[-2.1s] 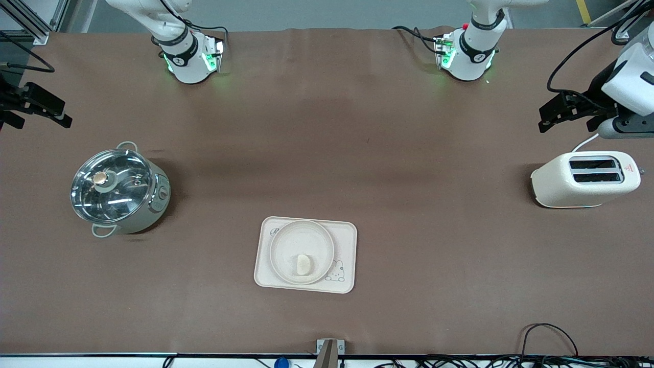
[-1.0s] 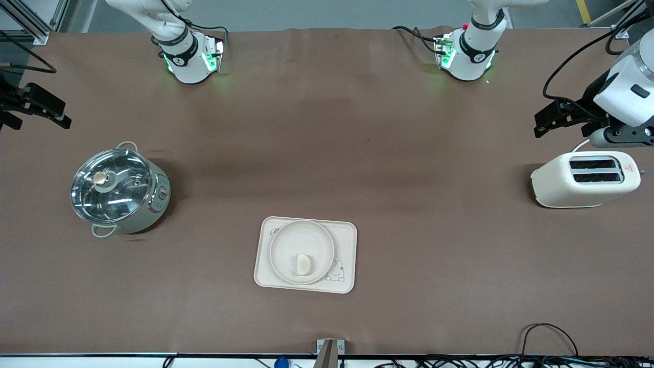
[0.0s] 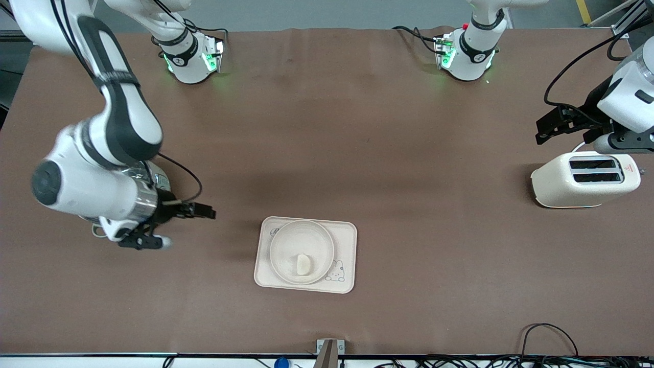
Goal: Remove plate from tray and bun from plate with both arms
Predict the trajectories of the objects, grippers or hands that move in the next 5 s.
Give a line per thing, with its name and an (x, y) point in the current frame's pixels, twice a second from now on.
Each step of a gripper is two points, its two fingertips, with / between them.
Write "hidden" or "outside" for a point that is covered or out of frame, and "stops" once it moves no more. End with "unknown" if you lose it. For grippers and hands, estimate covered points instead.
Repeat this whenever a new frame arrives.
round cream plate: (301, 251) (301, 251) (301, 251) (302, 251) (307, 254) (318, 251) (323, 217) (312, 181) (308, 182) stops
small white bun: (304, 265) (304, 265) (304, 265) (304, 265) (307, 267) (319, 266) (325, 232) (316, 194) (311, 194) (310, 198) hidden
robot's left gripper: (539, 141)/(582, 140) (539, 141)/(583, 140) (536, 140)/(580, 140) (537, 140)/(581, 140) (540, 141)/(583, 140) (539, 140)/(582, 140) (539, 139)/(583, 138) (540, 139)/(584, 138) (538, 139)/(581, 139) (495, 161)/(535, 161) (398, 187)/(434, 185)
robot's right gripper: (185, 214)/(212, 214) (245, 236)/(268, 240) (258, 251)/(277, 255) (266, 253)/(281, 255) (279, 258)/(281, 258) (291, 255)/(293, 255) (297, 215)/(298, 215) (287, 179)/(289, 178) (280, 191)/(282, 190) (274, 200)/(290, 198) (221, 225)/(244, 224)

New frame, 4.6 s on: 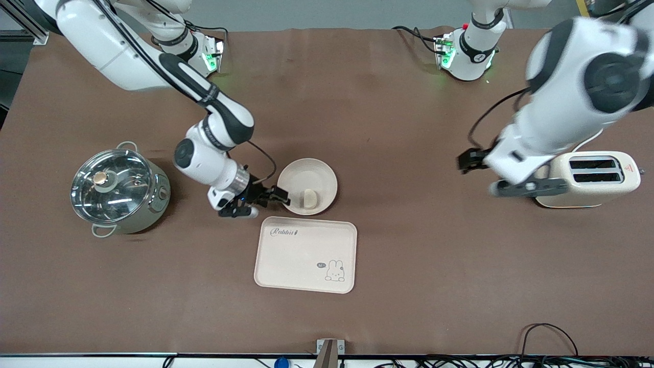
robot's left gripper: (467, 169)/(505, 168) (375, 193)/(409, 192) (316, 202)/(341, 200) (300, 203)/(321, 201) (300, 202)/(319, 201) (300, 198)/(315, 197) (302, 199)/(315, 198) (304, 201)/(314, 200) (351, 220)/(363, 216) (429, 229)/(442, 224) (460, 233)/(472, 227)
robot's right gripper: (267, 205)/(288, 203) (192, 231)/(216, 230) (89, 216)/(121, 214) (8, 165)/(51, 165) outside/(21, 149) outside/(30, 152) (3, 143)/(50, 143) outside/(47, 134) outside/(47, 132) (2, 132)/(50, 131) (5, 130)/(52, 129)

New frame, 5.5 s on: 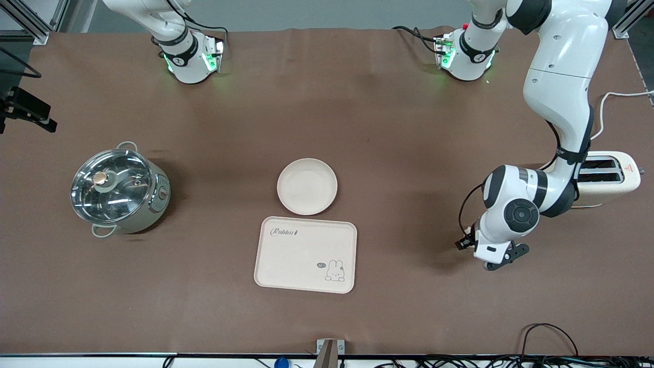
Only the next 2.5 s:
robot's left gripper: (462, 244)/(479, 234) (479, 254)/(507, 242) (531, 217)/(570, 209) (550, 153)/(597, 151) (561, 121)/(608, 122) (558, 121)/(605, 122)

